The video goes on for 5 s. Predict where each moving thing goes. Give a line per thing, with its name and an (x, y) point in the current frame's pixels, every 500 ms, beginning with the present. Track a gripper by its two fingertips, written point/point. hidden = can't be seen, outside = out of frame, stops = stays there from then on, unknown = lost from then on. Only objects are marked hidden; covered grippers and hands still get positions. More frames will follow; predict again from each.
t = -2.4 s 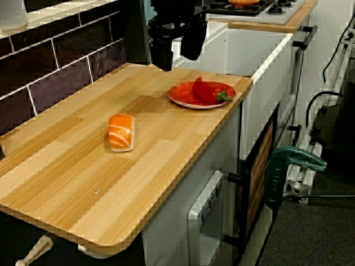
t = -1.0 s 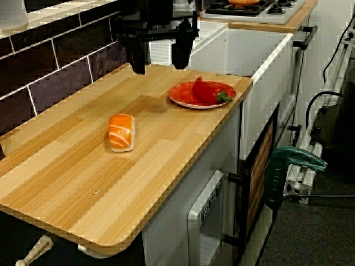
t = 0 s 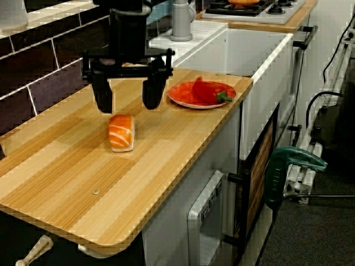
salmon sushi piece: (121, 132) (122, 132) (123, 132) (127, 121) (130, 109) (137, 94) (146, 75) (150, 70) (151, 76) (149, 85) (148, 87)
black robot gripper: (106, 112)/(151, 108) (106, 126)/(149, 121) (106, 139)/(148, 134) (110, 128)/(148, 123) (114, 118)/(148, 112) (122, 102)/(152, 98) (132, 83)/(160, 81) (138, 77)/(164, 76) (138, 81)/(165, 80) (136, 88)/(167, 85) (140, 78)/(171, 72)

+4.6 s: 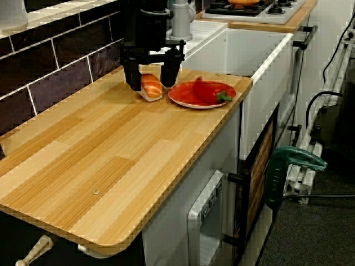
black robot gripper: (136, 90)/(168, 86) (141, 76)/(171, 69) (152, 68)/(181, 58) (173, 70)/(198, 58) (191, 71)/(216, 59) (204, 67)/(229, 57) (196, 45)/(221, 40) (188, 24)/(213, 24) (190, 28)/(217, 26) (196, 38)/(223, 33) (201, 48)/(229, 40)

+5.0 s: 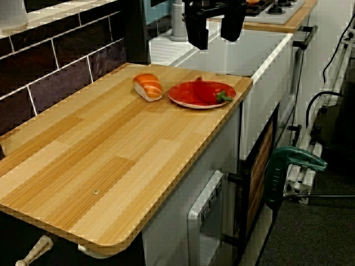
red chili pepper: (210, 92) (210, 92) (210, 92) (210, 92) (210, 92) (210, 92) (211, 92) (214, 93) (200, 77) (182, 58) (164, 38)
black robot gripper: (201, 48)/(229, 40) (207, 66)/(225, 62) (209, 78)/(223, 75) (205, 80)/(223, 75) (200, 81)/(224, 75) (197, 90)/(222, 83) (197, 96)/(220, 89) (201, 101)/(221, 91) (188, 87)/(207, 76) (169, 68)/(189, 58) (151, 50)/(171, 39)

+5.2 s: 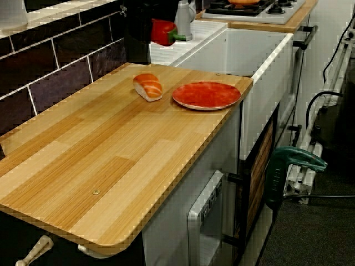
red chili pepper: (157, 30) (138, 49) (120, 68) (101, 87) (106, 102) (117, 117) (128, 132) stops
black robot gripper: (144, 43)/(164, 32) (124, 62)/(146, 50) (105, 80)/(127, 68) (85, 99)/(109, 86) (86, 110)/(111, 96) (92, 119)/(119, 105) (98, 127)/(126, 113) (113, 106)/(140, 91) (124, 90)/(151, 76) (130, 83)/(158, 72) (136, 76)/(165, 68)

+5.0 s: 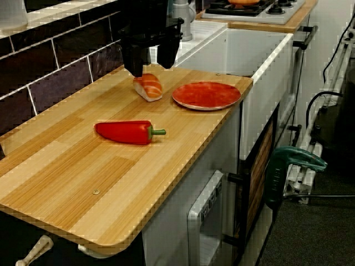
salmon sushi piece: (148, 87) (147, 87) (147, 87) (148, 84) (157, 70) (166, 57) (177, 54) (189, 68) (202, 82) (206, 89) (205, 91)
black robot gripper: (136, 76)/(165, 68) (136, 82)/(162, 74) (136, 89)/(159, 81) (138, 91)/(158, 84) (146, 78)/(167, 69) (154, 64)/(176, 55) (164, 61)/(187, 52) (177, 75)/(200, 66) (191, 89)/(214, 81) (186, 91)/(209, 82) (168, 87)/(193, 75)

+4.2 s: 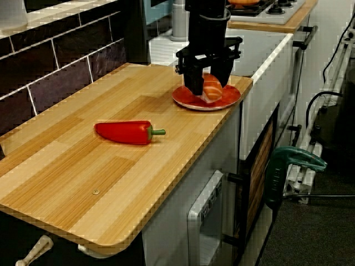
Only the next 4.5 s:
salmon sushi piece: (207, 88) (206, 90) (204, 92) stops
red chili pepper: (128, 132) (128, 132) (128, 132) (128, 132) (128, 132) (128, 132) (128, 132) (137, 127) (151, 104) (163, 86)
black robot gripper: (196, 94)/(219, 86) (179, 90)/(203, 79) (161, 85)/(187, 72) (146, 85)/(172, 69) (136, 103)/(161, 87) (126, 121)/(151, 104) (116, 139)/(140, 121) (128, 141)/(146, 126) (142, 117)/(160, 103) (153, 99)/(171, 85)

